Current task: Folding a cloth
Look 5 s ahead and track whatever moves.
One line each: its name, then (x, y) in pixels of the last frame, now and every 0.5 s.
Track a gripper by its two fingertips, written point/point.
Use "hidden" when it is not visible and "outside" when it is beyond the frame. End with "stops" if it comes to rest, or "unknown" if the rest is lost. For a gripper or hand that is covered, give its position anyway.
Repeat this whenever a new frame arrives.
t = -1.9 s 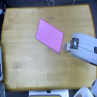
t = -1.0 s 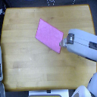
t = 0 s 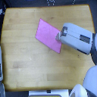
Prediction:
pink cloth: (49, 36) (50, 36) (51, 37) (52, 37) (52, 37) (52, 38) (51, 37) (48, 35) (44, 32) (39, 30) (36, 30)
robot gripper: (57, 40)/(64, 42) (57, 40)/(64, 42) (59, 42)/(65, 43) (60, 42)/(64, 43) (62, 42)/(63, 43) (61, 42)/(63, 43) (61, 42)/(62, 42) (56, 36)/(57, 36) (50, 31)/(51, 32) (44, 27)/(45, 28) (38, 28)/(39, 28)

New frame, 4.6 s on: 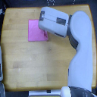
pink cloth: (38, 30) (36, 30) (33, 30) (32, 30) (32, 28) (32, 27) (32, 26) stops
robot gripper: (42, 27)/(43, 27) (37, 28)/(38, 28) (31, 29)/(32, 29) (28, 29)/(29, 29) (28, 27)/(29, 27) (27, 25)/(30, 26) (26, 24)/(31, 25) (26, 23)/(33, 25) (27, 22)/(35, 24) (28, 20)/(36, 22) (31, 17)/(39, 18)

